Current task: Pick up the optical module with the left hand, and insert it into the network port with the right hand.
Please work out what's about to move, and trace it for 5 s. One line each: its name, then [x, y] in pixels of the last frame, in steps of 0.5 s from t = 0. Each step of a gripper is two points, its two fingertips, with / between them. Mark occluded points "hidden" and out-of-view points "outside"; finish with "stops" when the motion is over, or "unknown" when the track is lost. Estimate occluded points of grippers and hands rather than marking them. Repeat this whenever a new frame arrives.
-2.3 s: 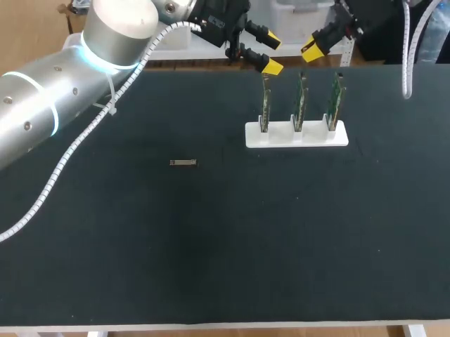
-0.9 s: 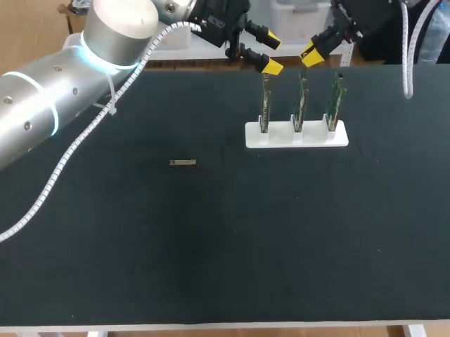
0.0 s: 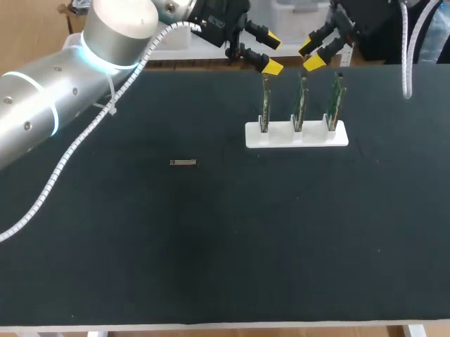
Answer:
silver optical module: [306, 66] [306, 66] [306, 66] [306, 66] [306, 66] [306, 66] [306, 66] [306, 66] [305, 69] [305, 74] [304, 78]
robot's right gripper: [305, 66]/[301, 55] [309, 64]/[301, 45] [314, 57]/[306, 37] [313, 48]/[307, 34] [309, 41]/[308, 41] [306, 46]/[306, 45] [306, 48]/[306, 48] [306, 52]/[305, 51] [305, 54]/[305, 54] [303, 59]/[303, 59] [303, 64]/[303, 64]

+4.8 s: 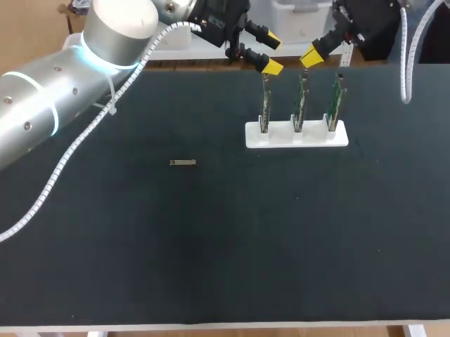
robot's right gripper: [303, 62]/[303, 62] [303, 67]/[303, 67] [303, 69]/[303, 69] [304, 70]/[304, 70] [304, 70]/[304, 70] [303, 72]/[303, 72] [304, 67]/[304, 67] [327, 47]/[327, 47] [348, 50]/[348, 50] [359, 54]/[359, 54] [357, 53]/[357, 53]

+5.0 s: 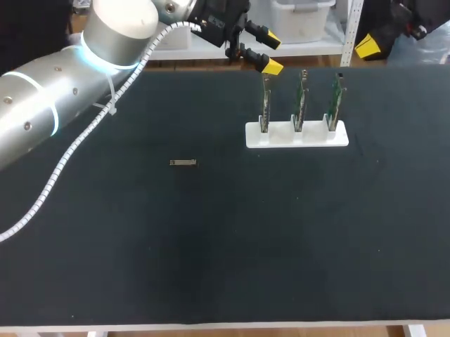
robot's left gripper: [279, 46]/[280, 69] [279, 46]/[280, 69] [279, 46]/[280, 69] [279, 46]/[280, 69] [279, 46]/[280, 69] [277, 34]/[277, 58] [257, 22]/[254, 47] [230, 32]/[224, 58] [206, 48]/[199, 74] [202, 60]/[195, 87] [204, 54]/[198, 80]
robot's right gripper: [357, 53]/[357, 53] [363, 53]/[363, 53] [364, 54]/[363, 53] [368, 59]/[359, 47] stops

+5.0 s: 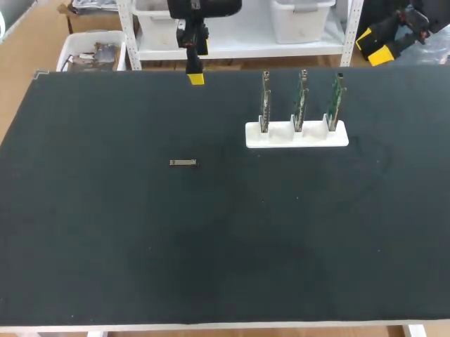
robot's left gripper: [204, 54]/[198, 80] [224, 58]/[213, 86] [197, 77]/[192, 103] [192, 97]/[183, 124] [181, 112]/[177, 140] [183, 128]/[179, 157] [176, 133]/[177, 162] [169, 138]/[171, 165] [173, 141]/[174, 169] [175, 143]/[177, 169] [174, 147]/[176, 173]

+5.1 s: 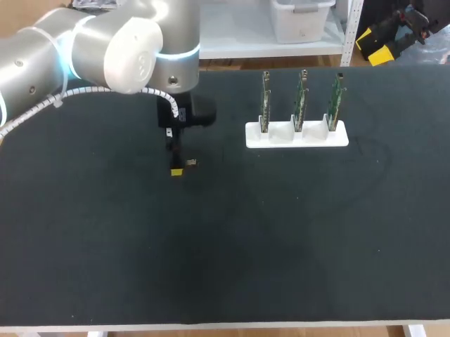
silver optical module: [183, 162] [183, 162] [183, 162] [183, 162] [183, 162] [183, 163] [184, 163] [183, 131] [181, 82] [194, 49] [208, 29]
robot's left gripper: [175, 146]/[176, 172] [176, 146]/[178, 172] [174, 151]/[176, 175] [175, 153]/[176, 178] [177, 156]/[177, 176] [177, 166]/[177, 169] [177, 164]/[177, 168] [179, 135]/[179, 138] [179, 86]/[179, 90] [193, 50]/[192, 54] [202, 40]/[201, 44]

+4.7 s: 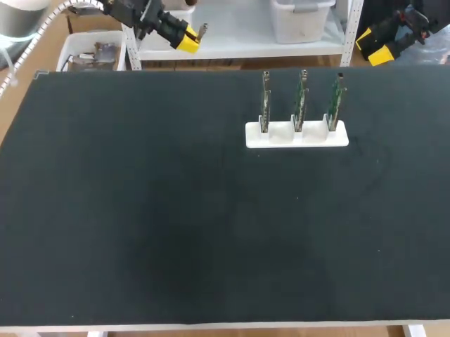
silver optical module: [200, 35] [214, 25] [228, 16] [246, 13] [270, 19] [297, 20] [301, 18] [304, 16] [308, 14] [314, 17] [319, 19]
robot's left gripper: [198, 44]/[197, 47] [202, 39]/[201, 43] [222, 26]/[221, 30] [246, 26]/[245, 30] [269, 27]/[268, 31] [298, 27]/[297, 31] [306, 25]/[306, 29] [306, 21]/[306, 26] [306, 21]/[306, 26] [308, 21]/[308, 25] [319, 27]/[320, 31]

